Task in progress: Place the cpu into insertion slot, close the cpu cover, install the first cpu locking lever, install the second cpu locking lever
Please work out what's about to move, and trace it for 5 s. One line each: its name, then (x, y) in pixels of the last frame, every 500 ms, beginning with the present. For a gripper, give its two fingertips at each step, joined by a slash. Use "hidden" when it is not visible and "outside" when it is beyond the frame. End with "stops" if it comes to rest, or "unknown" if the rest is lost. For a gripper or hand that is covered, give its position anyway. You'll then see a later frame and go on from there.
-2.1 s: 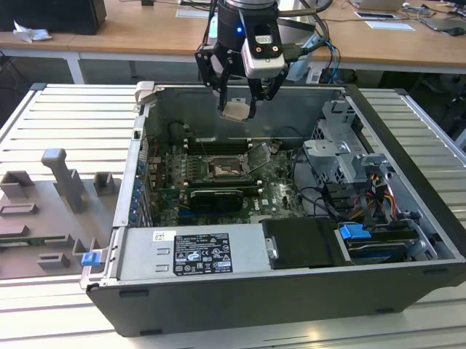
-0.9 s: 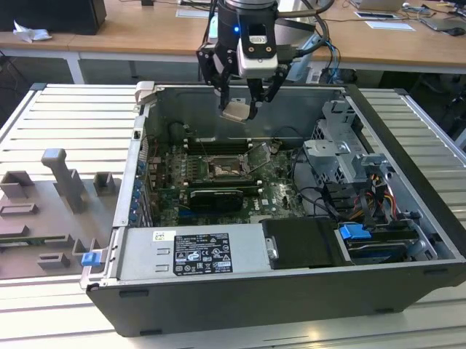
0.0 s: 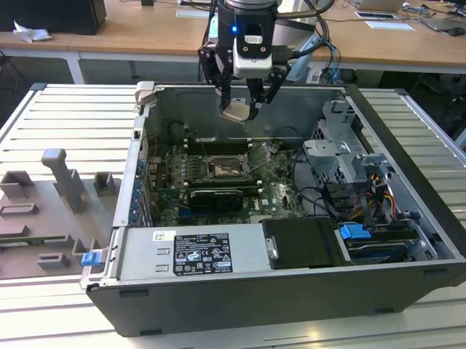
silver CPU chip: (237, 112) (237, 112) (237, 113) (238, 114) (238, 115) (238, 117) (239, 117) (239, 118) (240, 119) stops
gripper: (251, 119)/(227, 111) (251, 120)/(228, 111) (250, 122)/(228, 113) (250, 124)/(229, 113) (250, 125)/(230, 114) (250, 126)/(232, 114) (250, 127)/(233, 115) (250, 129)/(235, 115) (249, 131)/(236, 116) stops

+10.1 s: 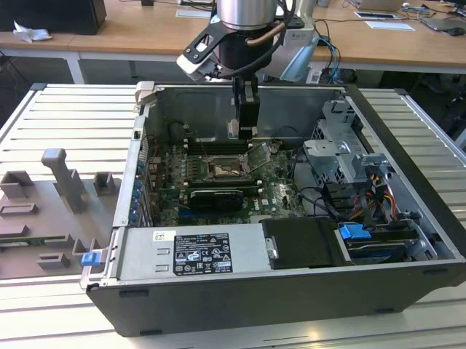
silver CPU chip: (242, 128) (242, 129) (242, 131) (241, 135) (238, 140) (238, 143) (237, 145) (236, 147) (235, 148) stops
gripper: (245, 140)/(242, 124) (244, 141)/(242, 125) (244, 143)/(241, 126) (244, 147)/(240, 131) (242, 152)/(238, 136) (241, 154)/(238, 138) (240, 156)/(236, 140) (239, 158)/(235, 142) (238, 159)/(235, 143) stops

